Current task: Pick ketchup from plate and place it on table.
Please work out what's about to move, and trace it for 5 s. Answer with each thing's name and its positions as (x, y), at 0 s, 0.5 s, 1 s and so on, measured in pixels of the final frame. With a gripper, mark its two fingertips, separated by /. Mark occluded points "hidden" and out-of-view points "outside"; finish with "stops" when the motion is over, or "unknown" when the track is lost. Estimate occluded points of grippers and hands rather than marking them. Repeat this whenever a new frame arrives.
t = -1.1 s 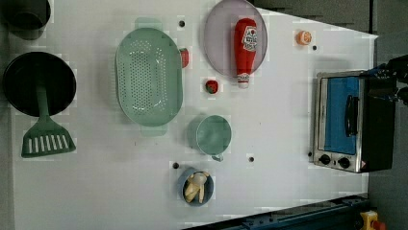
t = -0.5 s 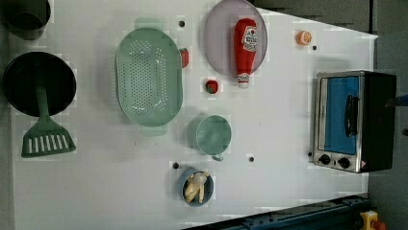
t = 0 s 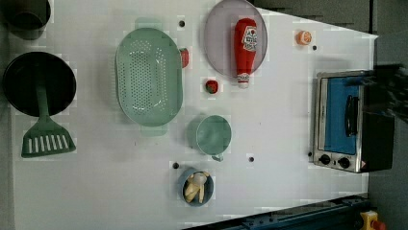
red ketchup bottle: (245, 50) (245, 50) (245, 50) (245, 50) (245, 49) (245, 47) (248, 44) (256, 46) (286, 59) (320, 74) (339, 89)
black robot gripper: (346, 83)/(365, 109) (316, 75)/(329, 93) (285, 68)/(294, 76) (254, 61)/(258, 59) (243, 60)/(248, 55) (238, 57)/(242, 52) (239, 54)/(244, 50) (250, 55)/(254, 50) (280, 65)/(284, 59) (314, 78)/(319, 71) (334, 91)/(339, 84)

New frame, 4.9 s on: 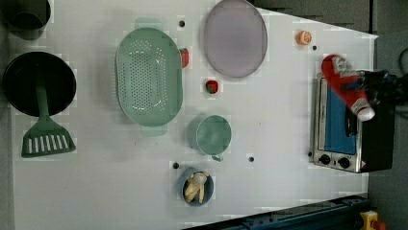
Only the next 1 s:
red ketchup bottle: (346, 85) (317, 100) (289, 115)
black robot gripper: (340, 87)/(346, 80) (313, 103)/(317, 96) (285, 118)/(289, 112)

